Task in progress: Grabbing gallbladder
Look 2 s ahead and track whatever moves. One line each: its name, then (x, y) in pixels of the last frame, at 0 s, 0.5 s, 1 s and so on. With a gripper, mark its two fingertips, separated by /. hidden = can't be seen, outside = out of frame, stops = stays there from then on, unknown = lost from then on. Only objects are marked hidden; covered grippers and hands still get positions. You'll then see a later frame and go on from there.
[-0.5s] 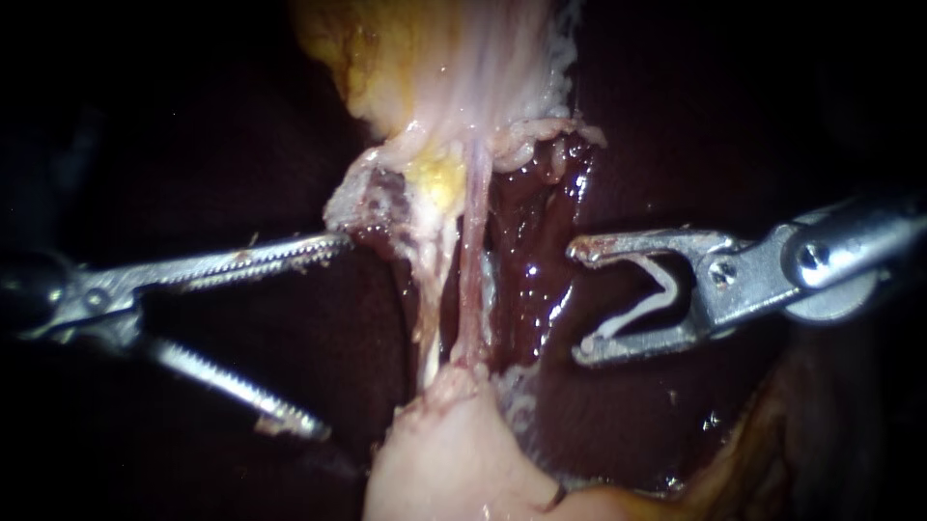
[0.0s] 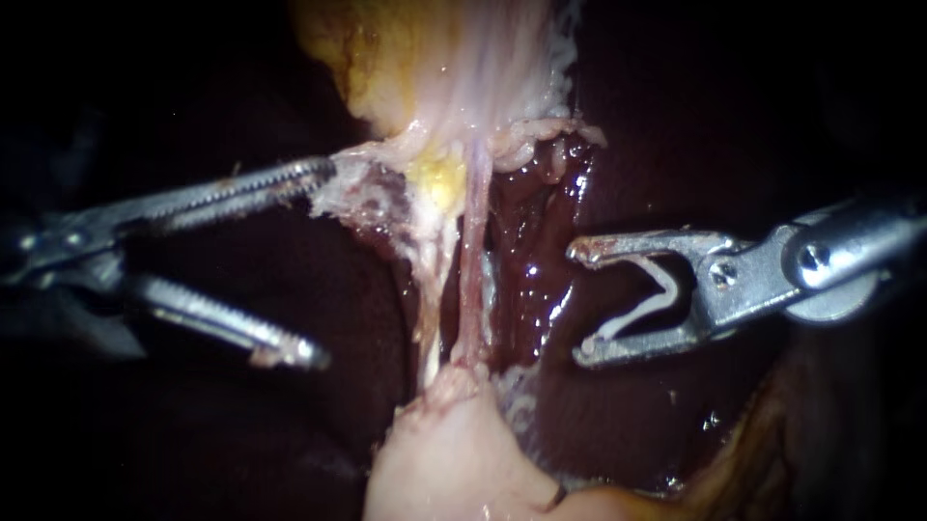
yellow-pink gallbladder: (443, 82) (444, 80) (450, 80) (445, 79) (421, 72)
left gripper: (333, 168)/(327, 360) (355, 136)/(370, 265) (386, 156)/(398, 208) (377, 167)/(380, 184) (322, 138)/(324, 154)

